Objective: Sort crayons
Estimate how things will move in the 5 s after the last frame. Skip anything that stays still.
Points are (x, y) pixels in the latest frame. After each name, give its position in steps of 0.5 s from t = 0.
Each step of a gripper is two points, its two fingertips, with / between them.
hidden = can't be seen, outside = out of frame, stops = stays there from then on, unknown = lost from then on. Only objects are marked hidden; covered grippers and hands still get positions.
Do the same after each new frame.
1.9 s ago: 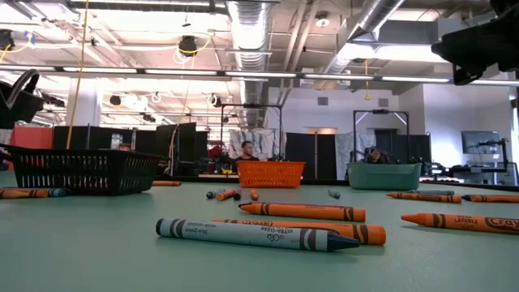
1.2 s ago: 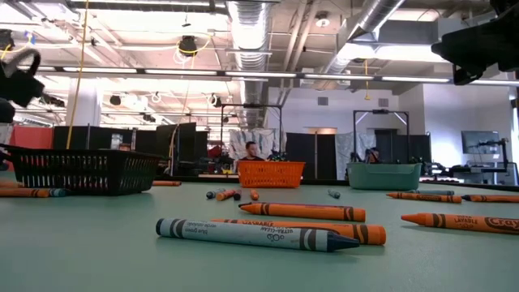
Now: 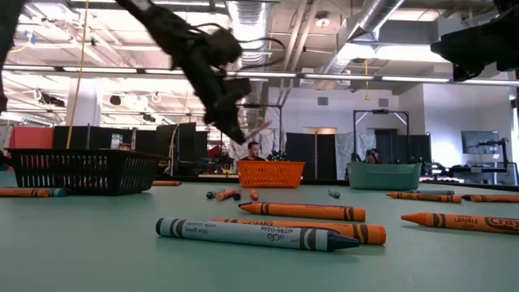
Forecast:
orange crayon: (255, 131) (265, 150) hidden hidden hidden hidden hidden hidden hidden hidden hidden
blue-green crayon: (431, 193) (431, 193) (431, 193) (431, 193) (431, 193) (431, 193) (431, 193) (431, 193) (431, 193) (433, 193) (416, 172)
robot's left gripper: (244, 143)/(244, 143) (250, 153)/(250, 154) (244, 134)/(246, 137) (230, 82)/(233, 81) (184, 67)/(182, 66) (153, 40)/(147, 30) (124, 24)/(117, 13) (118, 57)/(113, 48) (121, 87)/(115, 79) stops
robot's right gripper: (443, 41)/(433, 47) (435, 46)/(426, 52) (435, 46)/(427, 52) (436, 52)/(427, 59) (438, 71)/(429, 78) (413, 52)/(409, 61) (409, 129)/(410, 131) (415, 164)/(413, 163) (430, 178)/(423, 176) (429, 195)/(422, 194) (415, 176)/(414, 176)

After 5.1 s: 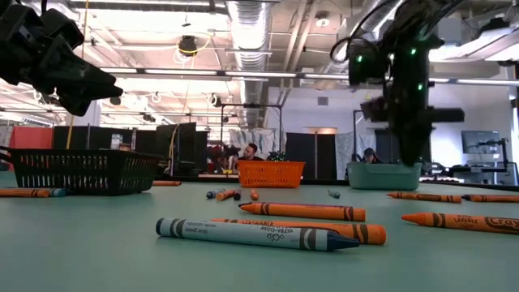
blue-green crayon: (412, 166) (384, 146) hidden hidden hidden hidden hidden hidden hidden hidden hidden
orange crayon: (424, 197) (424, 197) (424, 197) (424, 197) (424, 197) (424, 197) (424, 197) (423, 197) (377, 163) (293, 122) (270, 136)
robot's right gripper: (408, 163)/(408, 163) (377, 148)/(377, 148) (378, 155)/(376, 152) (392, 132)/(393, 130) (421, 148)/(421, 148) (419, 180)/(420, 180) (420, 193)/(422, 193) (422, 208)/(423, 207) (376, 166)/(376, 166) (281, 108)/(281, 108) (264, 142)/(265, 141)

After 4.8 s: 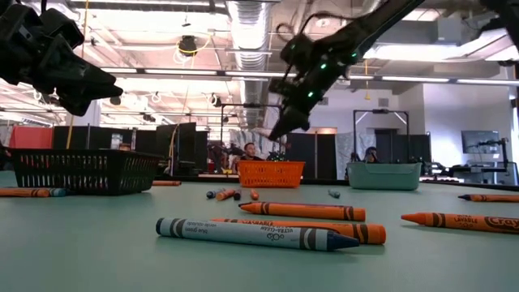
robot's right gripper: (269, 137)/(269, 137) (263, 139)/(265, 136) (273, 112)/(277, 112) (279, 108)/(284, 112) outside/(487, 63) outside outside outside outside outside outside

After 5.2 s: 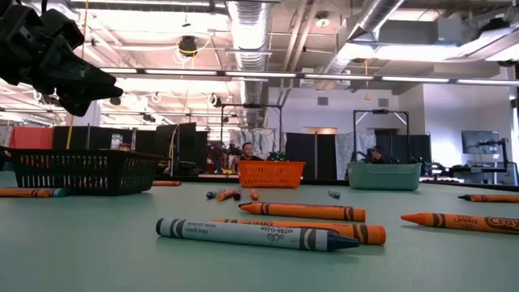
blue-green crayon: hidden hidden (438, 207) (377, 201) (345, 198) (333, 196) stops
purple crayon: hidden hidden hidden hidden hidden hidden hidden (177, 48) (133, 106) (127, 125) hidden
robot's right gripper: outside outside outside outside outside outside (366, 57)/(366, 57) (165, 58)/(165, 58) (137, 134)/(137, 134) (136, 144)/(139, 145) (170, 101)/(178, 108)

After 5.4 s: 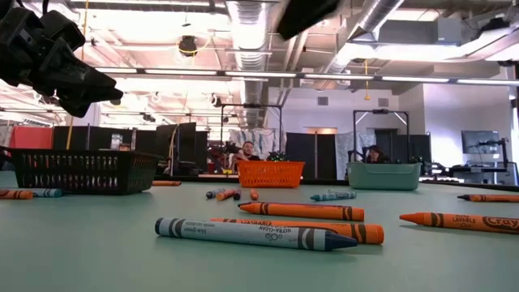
robot's left gripper: (121, 95)/(115, 86) (123, 93)/(120, 82) (134, 101)/(136, 90) (152, 140)/(158, 138) (149, 176)/(155, 177) (137, 178)/(143, 180) (142, 177)/(146, 180) (144, 178)/(149, 180) (155, 180)/(159, 180) (150, 183)/(154, 183) (132, 189)/(133, 190)
robot's right gripper: (279, 37)/(282, 41) (374, 20)/(368, 29) (385, 28)/(376, 33) (390, 23)/(379, 29) (436, 9)/(416, 19) (441, 6)/(421, 21) (438, 22)/(419, 37) (423, 19)/(407, 35) (418, 22)/(403, 38) stops

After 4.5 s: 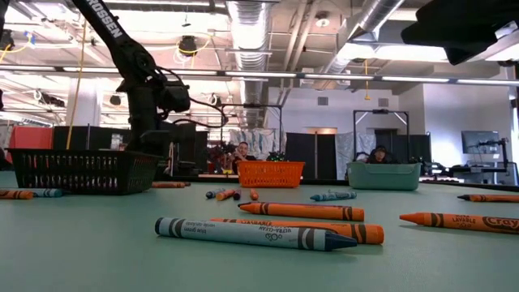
purple crayon: hidden hidden hidden hidden (155, 101) (116, 112) (91, 146) hidden hidden hidden hidden
robot's left gripper: (150, 183)/(154, 183) (132, 189)/(133, 190) (146, 187)/(146, 187) (174, 151)/(174, 151) (162, 102)/(162, 101) (117, 119)/(116, 119) (98, 151)/(97, 151) (97, 149)/(90, 151) (191, 100)/(195, 95) (256, 146)/(266, 139) (315, 173)/(325, 169)
robot's right gripper: (419, 23)/(404, 39) (419, 23)/(404, 39) (419, 23)/(404, 39) (419, 22)/(404, 39) (415, 24)/(401, 40) (397, 34)/(386, 48) (394, 36)/(384, 50) (394, 36)/(383, 50) (384, 41)/(375, 54) (386, 41)/(377, 54) (389, 44)/(379, 57)

